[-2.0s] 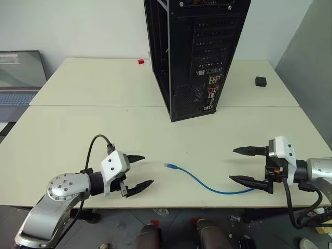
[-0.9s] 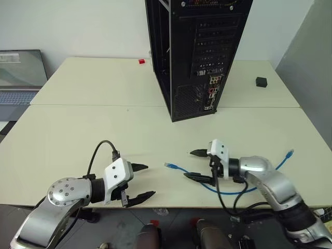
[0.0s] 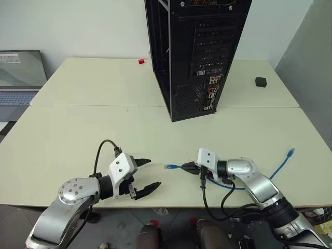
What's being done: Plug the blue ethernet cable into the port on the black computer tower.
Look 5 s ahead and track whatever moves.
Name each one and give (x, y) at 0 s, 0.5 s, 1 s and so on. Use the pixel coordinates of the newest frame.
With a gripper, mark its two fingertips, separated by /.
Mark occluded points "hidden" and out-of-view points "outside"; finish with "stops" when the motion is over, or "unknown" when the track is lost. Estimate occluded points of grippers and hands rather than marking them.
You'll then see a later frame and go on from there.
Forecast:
blue ethernet cable: (231, 176) (235, 171) (236, 169) (236, 168) (236, 168) (237, 167) (238, 168) (238, 167) (238, 167) (240, 164) (241, 161)
left gripper: (151, 161)/(161, 183) (162, 155)/(171, 176) (170, 156)/(176, 173) (173, 162)/(175, 168) (172, 164)/(172, 170) (171, 158)/(174, 167) (172, 163)/(174, 174) (175, 165)/(177, 176) (177, 163)/(178, 170) (180, 153)/(182, 157) (183, 149)/(182, 154)
right gripper: (182, 165)/(181, 168) (185, 164)/(185, 166) (187, 163)/(187, 165) (186, 162)/(186, 165) (186, 161)/(186, 164) (187, 162)/(188, 164) (188, 164)/(188, 166) (188, 164)/(188, 167) (189, 163)/(189, 167) (198, 148)/(198, 167) (195, 142)/(191, 162)

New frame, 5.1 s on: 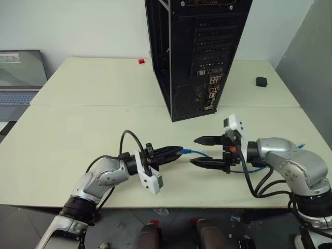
blue ethernet cable: (241, 160) (241, 160) (240, 160) (239, 162) (239, 162) (243, 142) (249, 140) (251, 140) (252, 139) (251, 138) (248, 137)
left gripper: (183, 148)/(182, 154) (184, 146)/(182, 152) (183, 146)/(181, 152) (179, 144)/(179, 154) (172, 135)/(175, 156) (174, 110)/(191, 125) (182, 106)/(204, 119) stops
right gripper: (193, 141)/(189, 160) (185, 143)/(181, 157) (184, 147)/(181, 154) (186, 149)/(183, 153) (188, 146)/(187, 149) (206, 101)/(205, 104) (211, 98)/(209, 101) (215, 94)/(213, 97) (216, 94)/(214, 96) (214, 92)/(212, 95) (212, 91)/(210, 93)

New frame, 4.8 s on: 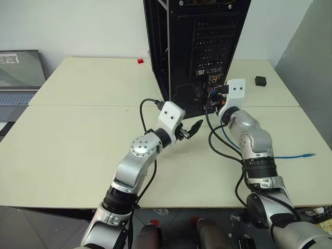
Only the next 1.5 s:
left gripper: (182, 106)/(203, 120) (180, 105)/(202, 118) (177, 104)/(198, 117) (161, 103)/(181, 118)
right gripper: (214, 91)/(212, 94) (209, 90)/(207, 93) (215, 91)/(207, 97) (226, 94)/(210, 105)

